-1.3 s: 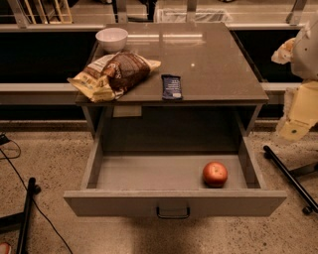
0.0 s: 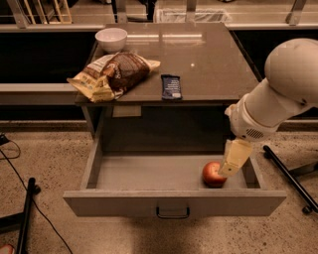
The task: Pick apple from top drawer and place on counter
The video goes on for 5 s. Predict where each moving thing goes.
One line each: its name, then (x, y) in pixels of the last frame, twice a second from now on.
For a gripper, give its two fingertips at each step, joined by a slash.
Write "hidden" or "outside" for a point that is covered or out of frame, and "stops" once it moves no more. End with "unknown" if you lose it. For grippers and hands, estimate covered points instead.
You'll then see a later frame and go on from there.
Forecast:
red apple: (215, 174) (215, 174) (215, 174) (215, 174) (215, 174) (216, 170) (216, 167) (221, 141) (221, 115) (216, 109) (213, 108)
robot gripper: (222, 176)/(223, 159) (219, 177)/(221, 159) (216, 178)/(218, 158) (214, 183)/(215, 159) (213, 188)/(212, 161) (213, 185)/(212, 158) (213, 182)/(212, 156) (218, 158)/(216, 128) (219, 133)/(215, 103) (213, 125)/(211, 99) (211, 124)/(209, 99)

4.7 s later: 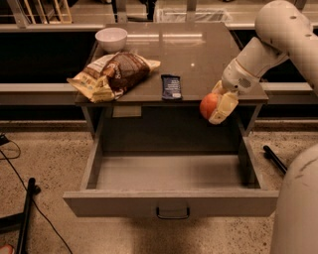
red apple: (214, 107) (213, 109) (217, 112) (222, 116) (223, 107) (221, 92) (220, 76) (220, 77) (220, 78) (218, 78) (216, 78)
robot gripper: (211, 122)/(210, 97) (211, 125)/(209, 100) (213, 129)/(212, 103) (217, 134)/(216, 106) (216, 123)/(216, 98) (212, 106)/(214, 85) (209, 89)/(212, 71) (209, 89)/(211, 71) (208, 90)/(211, 71) (212, 87)/(214, 70) (215, 84)/(217, 68)

